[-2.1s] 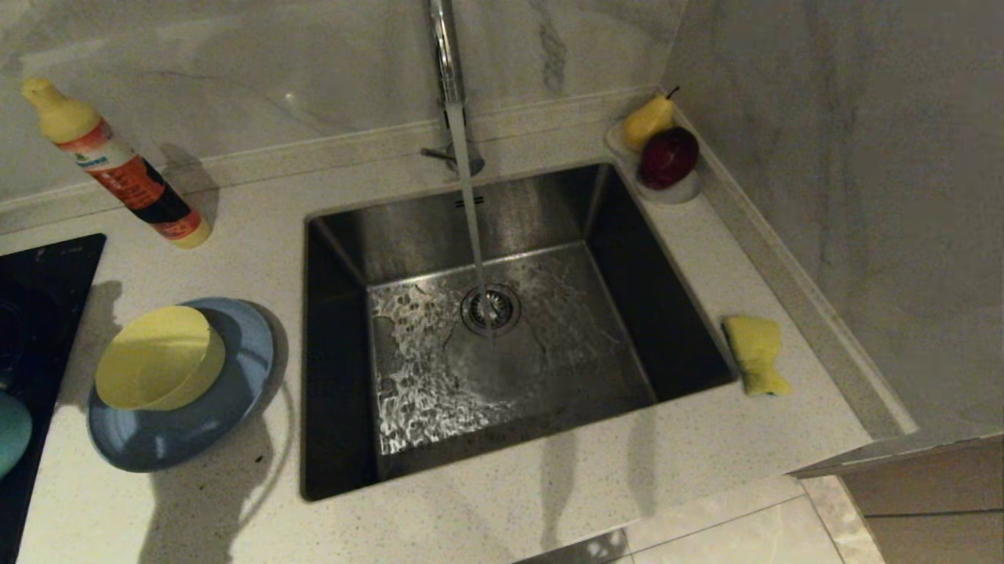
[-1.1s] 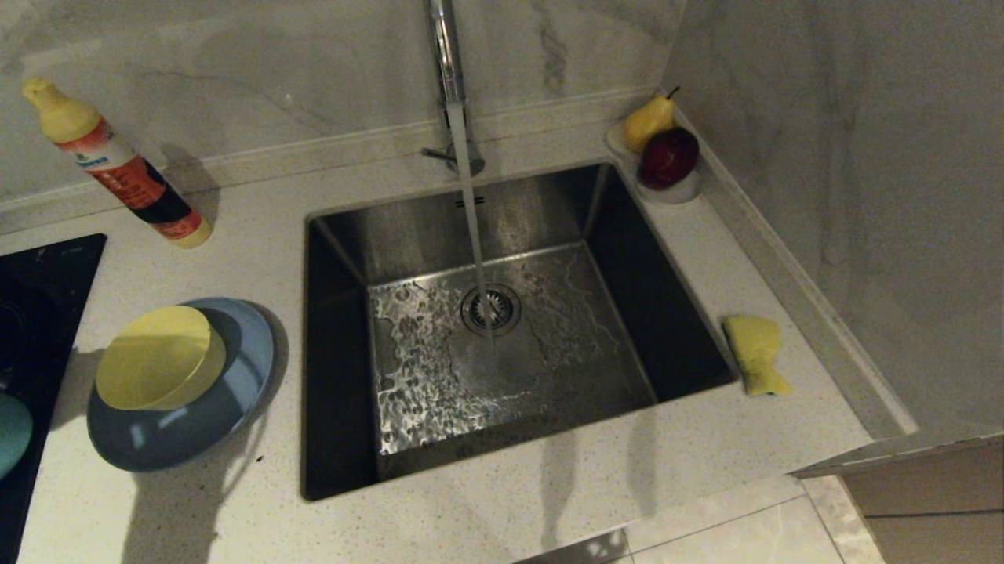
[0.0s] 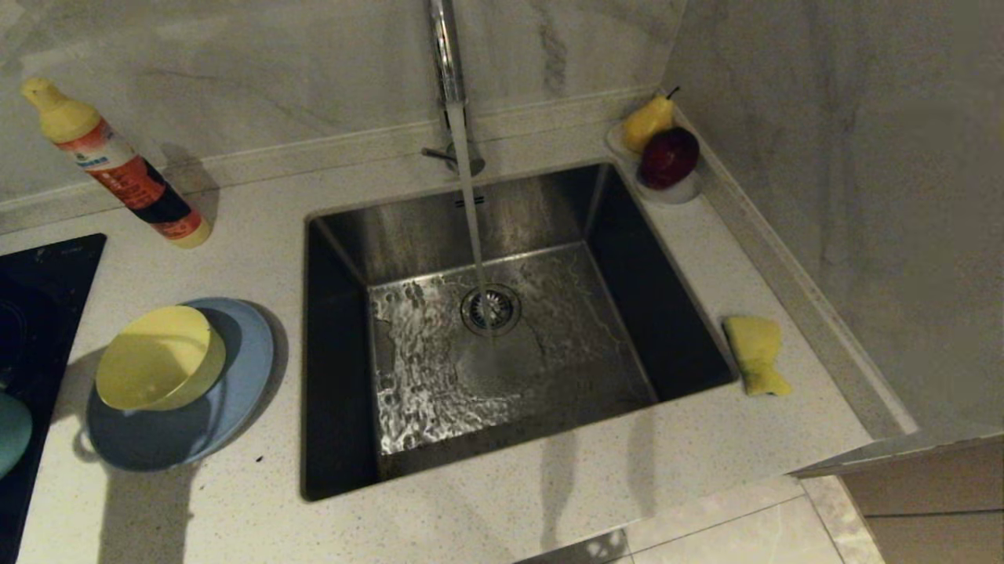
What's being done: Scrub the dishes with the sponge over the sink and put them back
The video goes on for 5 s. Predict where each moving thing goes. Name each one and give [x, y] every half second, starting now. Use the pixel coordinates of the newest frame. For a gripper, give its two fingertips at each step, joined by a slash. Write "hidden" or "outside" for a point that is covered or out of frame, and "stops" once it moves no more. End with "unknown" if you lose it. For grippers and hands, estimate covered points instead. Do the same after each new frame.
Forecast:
teal bowl: [5, 434] [5, 434] [5, 434] [5, 434] hidden hidden hidden [24, 30] [154, 56] [274, 137] [327, 202]
robot's left gripper: outside outside outside outside outside outside outside outside [116, 61]/[120, 60] [240, 144]/[244, 144] [315, 201]/[319, 201]

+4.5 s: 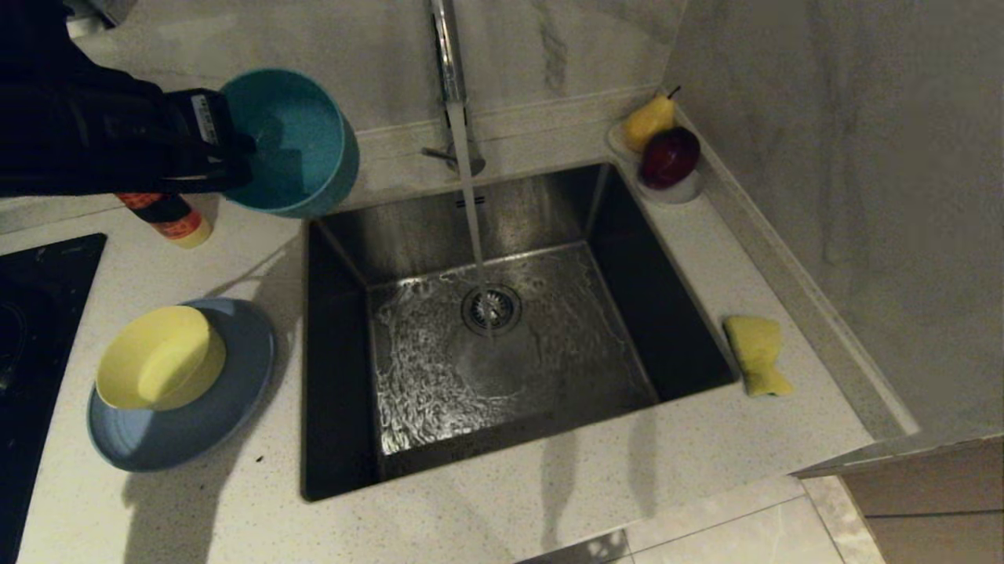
teal bowl: [282, 143] [330, 206] [378, 269] [384, 279] [379, 294] [377, 309] [375, 325] [379, 333] [383, 333] [385, 327] [386, 321]
robot's left gripper: [246, 149]/[250, 148] [320, 203]/[323, 202] [338, 268]/[342, 268] [345, 277]/[348, 276] [340, 294]/[344, 294] [339, 310]/[342, 309] [339, 324]/[342, 324] [346, 331]/[349, 331] [346, 335]/[349, 335] [349, 325]/[352, 325] [348, 320]/[351, 319]
robot's right gripper: outside outside outside [745, 354]/[746, 353] outside outside [875, 420]/[920, 395] [797, 410]/[857, 387] [757, 402]/[821, 380] [734, 382]/[802, 365] [715, 375]/[782, 359]

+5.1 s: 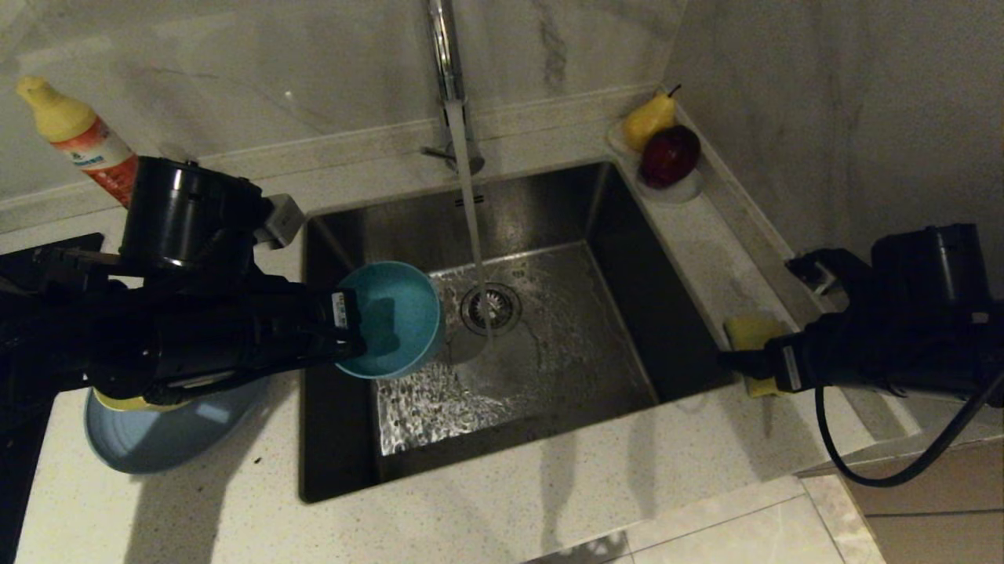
teal bowl: [386, 320] [391, 318] [388, 316] [381, 307] [377, 301] [374, 296] [373, 298] [371, 299] [369, 296] [371, 298] [372, 311]
robot's left gripper: [348, 319]/[351, 319] [353, 319]/[356, 318] [348, 315]/[351, 314] [345, 310]/[348, 309] [339, 302]/[342, 301] [338, 300]/[341, 299] [337, 302]/[340, 301] [333, 304]/[336, 303] [331, 298]/[334, 298] [334, 298]/[337, 298] [335, 313]/[339, 313]
robot's right gripper: [712, 370]/[778, 354] [710, 373]/[775, 357] [719, 397]/[786, 377] [719, 411]/[786, 388] [720, 413]/[787, 389] [722, 412]/[784, 390] [759, 403]/[769, 399] [762, 398]/[763, 398] [753, 410]/[786, 394] [730, 401]/[786, 377] [715, 388]/[778, 363]

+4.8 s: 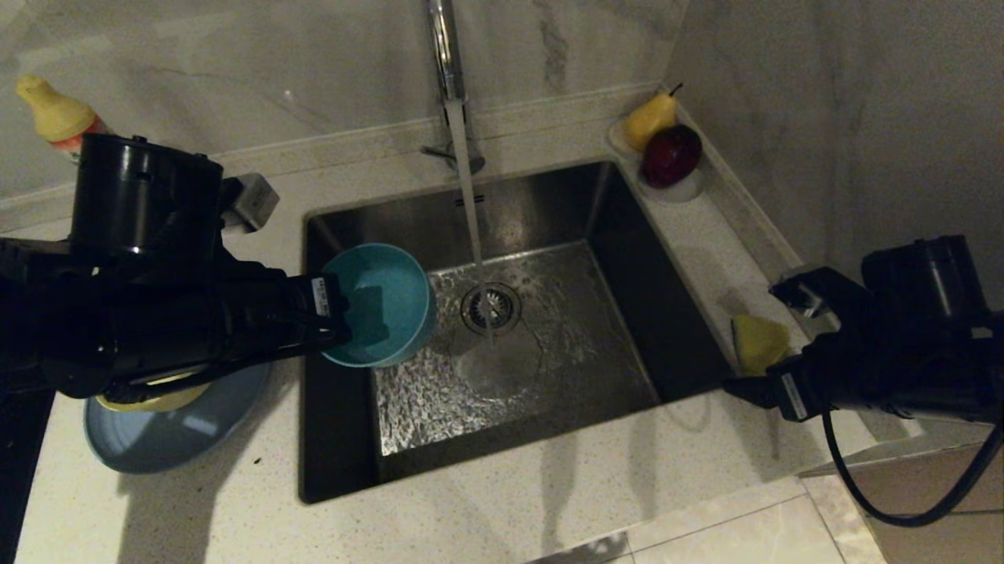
teal bowl: [373, 306] [369, 319] [365, 326] [360, 324] [372, 317] [408, 303] [441, 295] [462, 289] [470, 277] [468, 272] [469, 284]
yellow and green sponge: [762, 354] [758, 355] [755, 353] [761, 347] [769, 342] [762, 337] [755, 337] [753, 357] [757, 380] [760, 390] [766, 390]
robot's left gripper: [336, 306]/[339, 306] [332, 313]/[335, 313] [328, 331]/[331, 331] [323, 323]/[326, 322] [321, 323]/[324, 323] [368, 298]/[371, 298] [410, 294]/[413, 294] [427, 286]/[430, 286] [437, 277]/[439, 277] [432, 275]/[434, 275] [432, 289]/[434, 289]
robot's right gripper: [721, 394]/[782, 369] [712, 389]/[776, 363] [730, 383]/[760, 371] [759, 369]/[761, 369] [777, 376]/[778, 375] [771, 364]/[772, 364] [742, 367]/[743, 367] [746, 382]/[746, 383] [750, 414]/[751, 414] [753, 425]/[754, 425] [760, 426]/[760, 426]

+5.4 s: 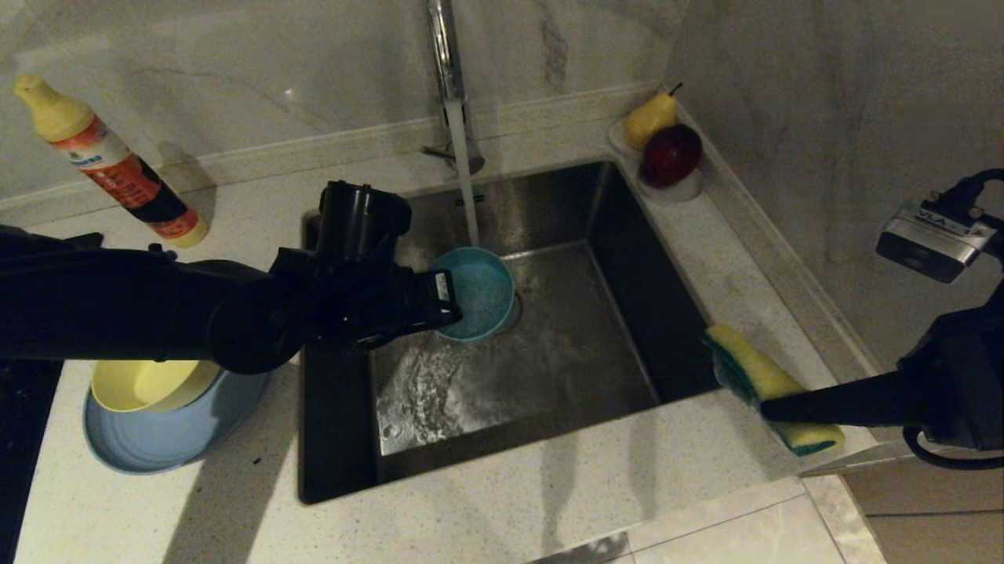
teal bowl: [471, 293] [438, 290] [405, 271] [390, 248] [381, 240] [364, 227] [389, 265] [435, 291] [467, 294] [477, 293] [488, 306]
yellow and green sponge: [770, 390] [773, 402] [773, 410] [769, 417] [764, 432] [753, 425] [700, 389] [637, 356] [582, 345] [536, 352] [516, 345]
robot's left gripper: [433, 296]/[436, 295] [400, 294]/[403, 293] [360, 240]/[363, 241] [342, 205]/[345, 206] [334, 200]/[338, 201] [322, 194]/[326, 195] [355, 247]/[359, 247] [404, 275]/[408, 275] [429, 268]/[432, 268] [438, 264]/[441, 265] [449, 281]/[452, 282]
robot's right gripper: [763, 424]/[763, 425] [765, 435]/[766, 435] [764, 445]/[765, 445] [761, 451]/[762, 451] [758, 467]/[758, 467] [748, 463]/[748, 463] [694, 432]/[695, 432] [625, 391]/[626, 391] [568, 378]/[570, 379] [515, 377]/[517, 378] [499, 377]/[501, 378]

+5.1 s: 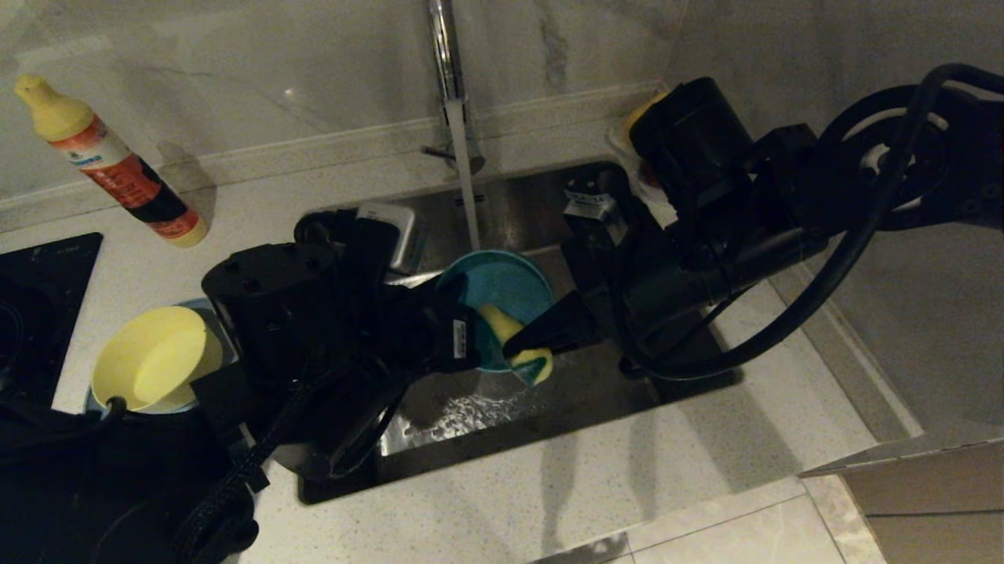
teal bowl: [491, 310] [498, 334] [498, 339] [496, 335] [493, 331] [490, 333] [485, 326] [481, 328] [477, 349] [469, 348] [461, 332]
robot's left gripper: [454, 279]/[457, 280] [459, 294]/[462, 295] [471, 313]/[474, 314] [475, 301]/[478, 302] [453, 291]/[456, 292] [448, 297]/[451, 298] [446, 285]/[449, 286] [438, 281]/[441, 282] [437, 301]/[441, 302] [432, 312]/[435, 313] [418, 286]/[422, 287]
robot's right gripper: [497, 369]/[498, 370] [512, 352]/[513, 353] [499, 343]/[500, 344] [504, 358]/[506, 359] [512, 367]/[514, 368] [502, 345]/[504, 347] [475, 362]/[477, 363] [474, 380]/[476, 381] [484, 355]/[485, 355] [498, 341]/[499, 342] [484, 366]/[486, 367]

